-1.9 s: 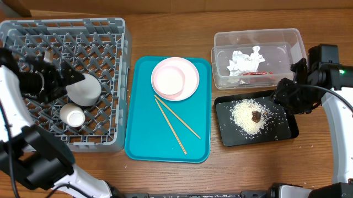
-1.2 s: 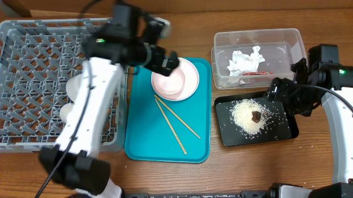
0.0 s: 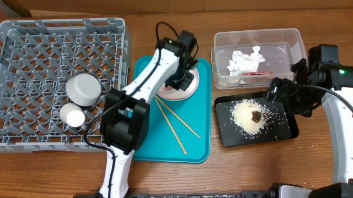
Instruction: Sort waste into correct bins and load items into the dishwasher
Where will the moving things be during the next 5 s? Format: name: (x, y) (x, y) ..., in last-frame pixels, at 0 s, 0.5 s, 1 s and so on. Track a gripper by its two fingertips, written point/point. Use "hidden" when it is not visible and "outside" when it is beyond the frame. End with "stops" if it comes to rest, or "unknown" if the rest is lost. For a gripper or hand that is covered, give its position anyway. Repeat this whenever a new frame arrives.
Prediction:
pink bowl: (170, 77) (145, 49) (109, 41) (100, 42) (102, 48) (100, 49) (92, 47) (92, 45) (90, 49) (88, 57) (86, 63)
robot's left gripper: (179, 87)/(179, 87) (157, 47)/(157, 47) (112, 39)/(112, 39) (106, 44)/(106, 44) (108, 53)/(108, 53) (108, 52)/(108, 52) (95, 48)/(96, 48) (96, 45)/(96, 45) (95, 51)/(95, 51) (82, 72)/(87, 63) (68, 61)/(85, 55)

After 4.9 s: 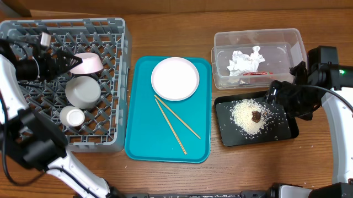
pale pink plate: (175, 79) (175, 79) (175, 79) (175, 79) (175, 79) (175, 79) (179, 79) (182, 80) stops
wooden chopstick: (170, 127) (170, 127) (170, 127) (170, 127) (170, 127) (167, 125) (152, 111) (138, 97) (116, 82) (110, 78) hidden
robot's left gripper: (70, 67)/(83, 59) (82, 73)/(111, 67) (89, 102)/(120, 91) (139, 113)/(167, 109) (148, 127)/(169, 125) (154, 126)/(172, 126) (164, 125)/(164, 125) (149, 105)/(149, 105) (109, 74)/(109, 74) (107, 71)/(107, 71) (109, 78)/(118, 77)

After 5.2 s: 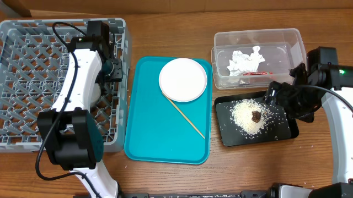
pale pink plate: (183, 80) (183, 80) (183, 80) (183, 80) (187, 80) (187, 80) (187, 80) (187, 80) (187, 80) (187, 80) (169, 80)
wooden chopstick: (183, 115) (183, 115) (183, 115) (180, 116) (170, 115) (151, 105) (131, 94) (114, 86) (112, 89) stops
robot's left gripper: (107, 80)/(119, 79) (169, 95)/(185, 94) (180, 118)/(195, 113) (182, 121)/(186, 120) (172, 120)/(172, 120) (141, 91)/(141, 91) (109, 81)/(109, 81) (106, 89)/(117, 90) (143, 63)/(155, 66) (187, 89)/(197, 98) (176, 98)/(177, 99)

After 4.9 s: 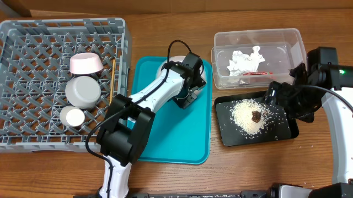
pale pink plate: (181, 78) (158, 78) (149, 69) (132, 58) (121, 62) (117, 68) stops
robot's left gripper: (180, 99)/(183, 103) (173, 97)/(173, 97) (174, 74)/(174, 74) (141, 57)/(141, 57) (132, 65)/(132, 65) (114, 71)/(132, 70) (99, 72)/(124, 70) (88, 97)/(117, 90) (91, 102)/(122, 98) (92, 124)/(125, 124) (92, 124)/(125, 124)
robot's right gripper: (262, 103)/(289, 114) (262, 103)/(289, 114) (262, 103)/(289, 114) (262, 103)/(289, 114) (262, 103)/(289, 114) (262, 103)/(289, 114) (247, 77)/(271, 85) (232, 79)/(258, 82) (239, 96)/(267, 98) (261, 121)/(292, 122) (261, 124)/(293, 126)

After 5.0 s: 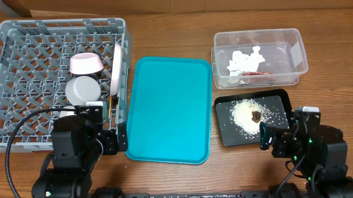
robot's left gripper: (92, 124)/(125, 124) (92, 124)/(125, 124) (93, 125)/(125, 124) (93, 124)/(125, 124) (93, 124)/(125, 124) (93, 124)/(125, 124) (91, 126)/(124, 126) (98, 123)/(128, 124) (96, 113)/(127, 113) (100, 116)/(130, 116) (100, 116)/(130, 116)
robot's right gripper: (261, 124)/(293, 126) (263, 126)/(295, 127) (266, 116)/(297, 115) (261, 108)/(291, 105) (255, 113)/(285, 110) stops

